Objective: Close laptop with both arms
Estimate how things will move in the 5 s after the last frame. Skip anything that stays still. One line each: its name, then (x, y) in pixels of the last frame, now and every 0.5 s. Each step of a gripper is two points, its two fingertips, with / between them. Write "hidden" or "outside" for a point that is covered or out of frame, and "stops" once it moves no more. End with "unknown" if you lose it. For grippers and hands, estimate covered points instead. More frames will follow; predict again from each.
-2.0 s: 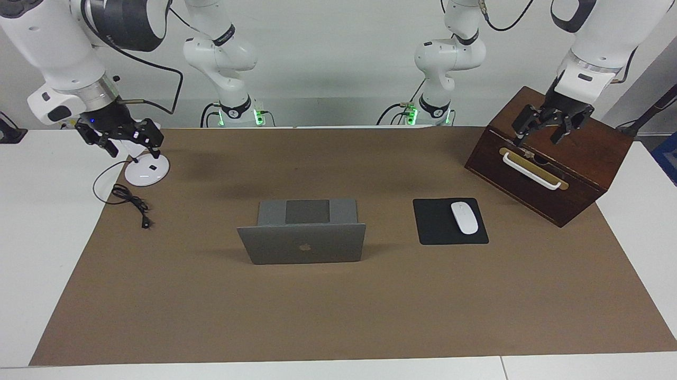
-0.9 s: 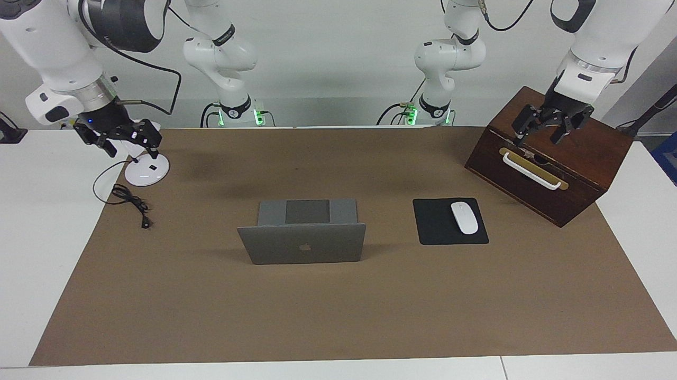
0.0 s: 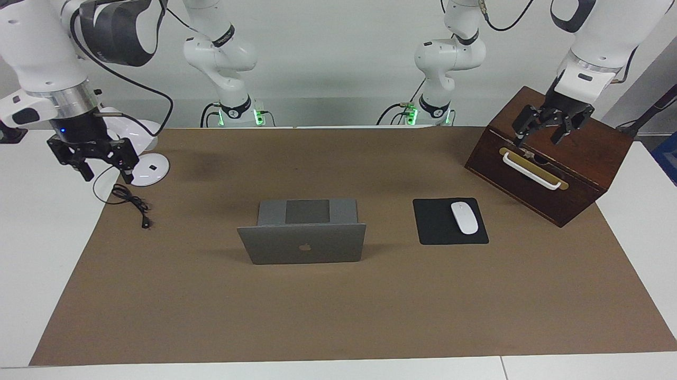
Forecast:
robot's left gripper: (519, 144)/(553, 140) (517, 144)/(551, 141) (521, 146)/(552, 143) (540, 153)/(541, 153) (518, 166)/(518, 166) (465, 174)/(465, 174) (431, 183)/(431, 183) (399, 196)/(400, 196) (377, 207)/(377, 207) (360, 211)/(360, 211) (354, 211)/(355, 211)
robot's right gripper: (91, 181)/(128, 183) (94, 216)/(128, 218) (134, 244)/(137, 244) (171, 256)/(172, 256) (207, 263)/(207, 263) (247, 257)/(248, 257) (269, 254)/(270, 254) (285, 250)/(285, 250) (286, 253)/(286, 253) (284, 252)/(284, 252) (281, 251)/(281, 251)

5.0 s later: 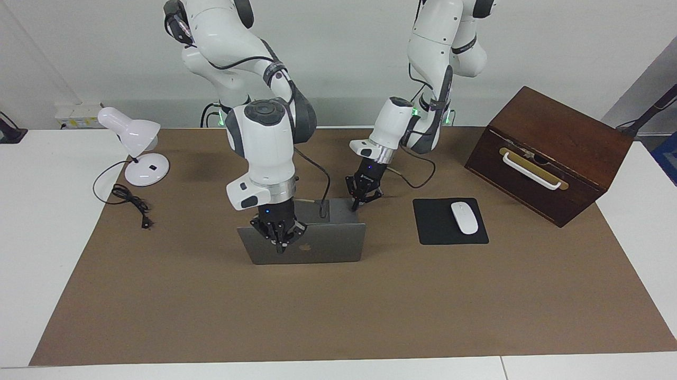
robot's right gripper: (281, 251)/(281, 251) (280, 244)/(281, 244) (284, 228)/(285, 228) (293, 209)/(293, 209) (293, 208)/(293, 208) (291, 208)/(292, 208) (289, 211)/(289, 211) (289, 212)/(289, 212) (289, 217)/(289, 217) (258, 227)/(268, 229) (230, 225)/(256, 227)

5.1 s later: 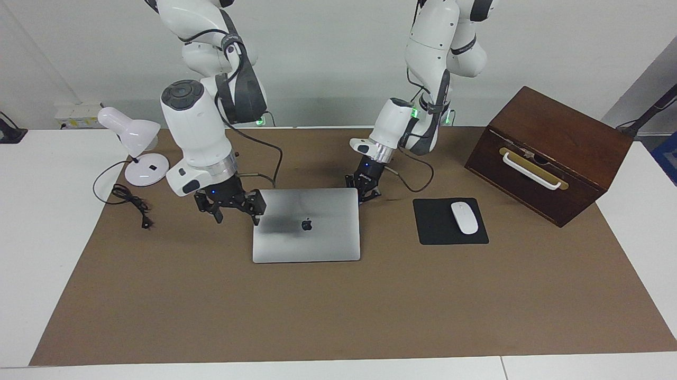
robot's left gripper: (352, 211)/(352, 211) (352, 211)/(352, 211) (355, 211)/(355, 211) (369, 203)/(369, 203) (384, 193)/(384, 193) (411, 181)/(411, 182) (445, 172)/(447, 172) (470, 168)/(499, 170) (507, 164)/(540, 163) (521, 147)/(556, 146) (529, 139)/(565, 137)
robot's right gripper: (222, 222)/(255, 224) (197, 214)/(233, 214) (176, 210)/(216, 208) (157, 207)/(199, 204) (155, 198)/(196, 196) (141, 192)/(181, 191) (140, 177)/(179, 177) (135, 170)/(175, 171) stops

